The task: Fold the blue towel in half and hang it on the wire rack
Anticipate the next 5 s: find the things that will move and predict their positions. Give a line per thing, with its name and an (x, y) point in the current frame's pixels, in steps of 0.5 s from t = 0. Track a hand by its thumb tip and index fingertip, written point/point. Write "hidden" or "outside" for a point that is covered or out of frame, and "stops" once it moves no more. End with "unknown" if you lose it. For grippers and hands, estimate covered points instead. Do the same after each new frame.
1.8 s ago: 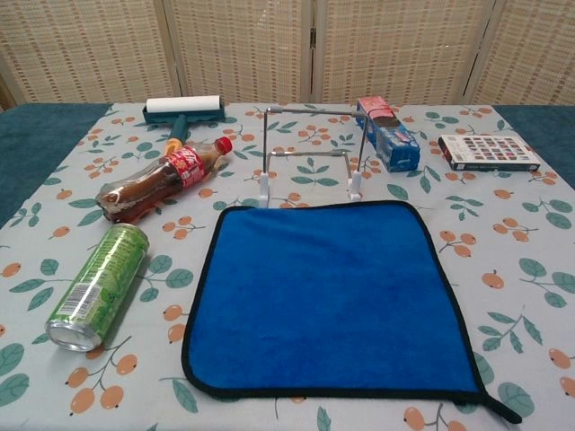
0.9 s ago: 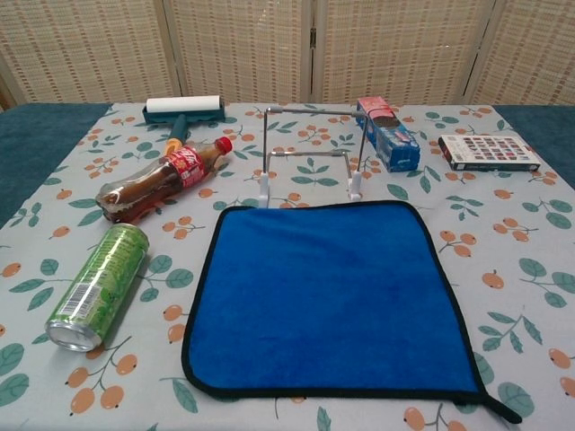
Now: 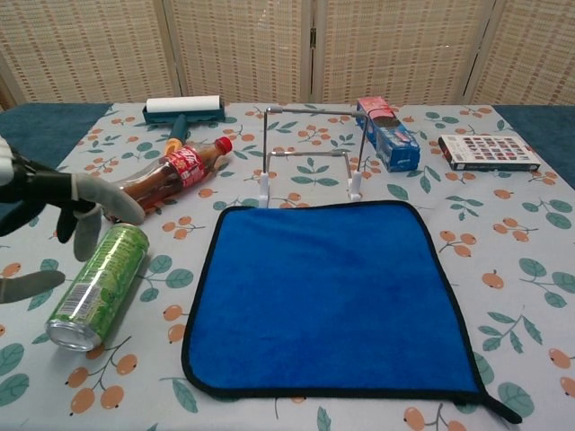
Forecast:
left robot hand: (64, 277)/(141, 221) (134, 356)/(211, 310) (142, 378)/(205, 343) (162, 386)/(211, 356) (181, 382)/(219, 357) (198, 374)/(217, 363) (207, 372)/(212, 365) stops
right robot hand: outside outside outside outside outside outside outside (573, 350)/(522, 280) (544, 390)/(489, 327) (515, 415)/(461, 359) (492, 413)/(445, 364)

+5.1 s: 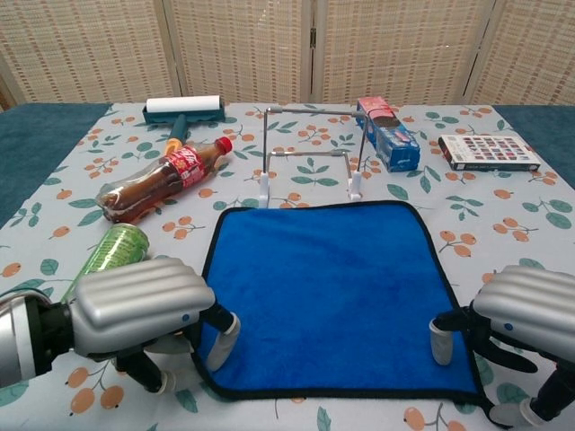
blue towel with dark grey back: (331, 303) (328, 302) (324, 296) (325, 278) (327, 264) (325, 255) (324, 251) (324, 246) (323, 242) stops
left robot hand: (205, 374)/(210, 369) (204, 371)/(209, 366) (204, 361)/(209, 356) (212, 324)/(217, 320) (217, 277)/(221, 273) (218, 245)/(221, 240) (221, 230)/(223, 226) (223, 219)/(226, 214) (223, 210)/(226, 205) (220, 207)/(227, 199) (213, 199)/(235, 163)
right robot hand: (490, 413)/(443, 364) (468, 391)/(438, 360) (454, 363)/(443, 348) (449, 324)/(447, 312) (441, 281)/(445, 270) (432, 259)/(436, 247) (421, 242)/(425, 229) (412, 231)/(415, 219) (405, 223)/(408, 211) (395, 217)/(399, 206) (395, 223)/(364, 160)

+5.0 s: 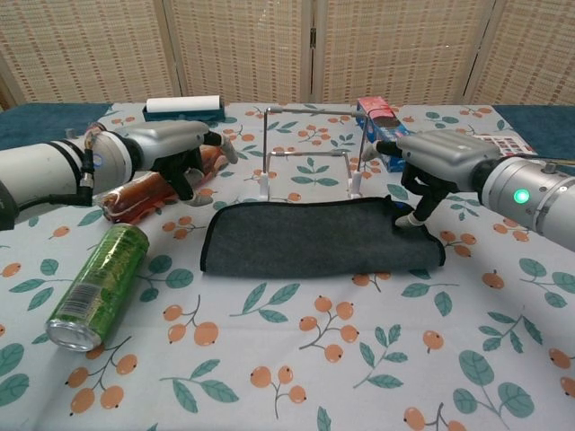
blue towel with dark grey back: (321, 238) (321, 238) (321, 238) (321, 238) (321, 238) (321, 238) (320, 237) (318, 236) (319, 218) (366, 156) (355, 108)
left robot hand: (213, 199)/(235, 163) (177, 179)/(201, 136) (125, 158)/(149, 114) (89, 153)/(115, 107) (75, 154)/(103, 106) (70, 159)/(97, 108) (66, 165)/(92, 112) (58, 159)/(83, 104) (11, 141)/(31, 86) outside outside
right robot hand: (395, 223)/(364, 160) (426, 202)/(382, 130) (456, 205)/(421, 161) (461, 225)/(427, 191) (449, 241)/(410, 211) (435, 242)/(394, 217) (418, 234)/(387, 215) (409, 221)/(389, 208) (414, 165)/(399, 154) (421, 67)/(408, 60) (390, 2)/(380, 0)

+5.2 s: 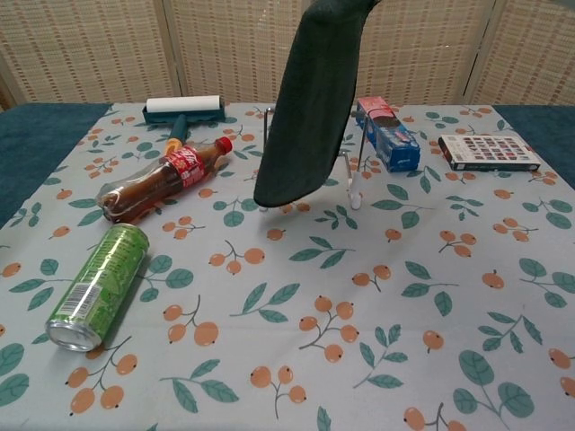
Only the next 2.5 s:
blue towel with dark grey back: (311, 102) (309, 104) (305, 115) (304, 145) (304, 151) (304, 151)
right robot hand: (357, 1)/(346, 0) (341, 11)/(327, 0) (326, 31)/(313, 14) (327, 55)/(295, 2) (350, 44)/(320, 0) outside

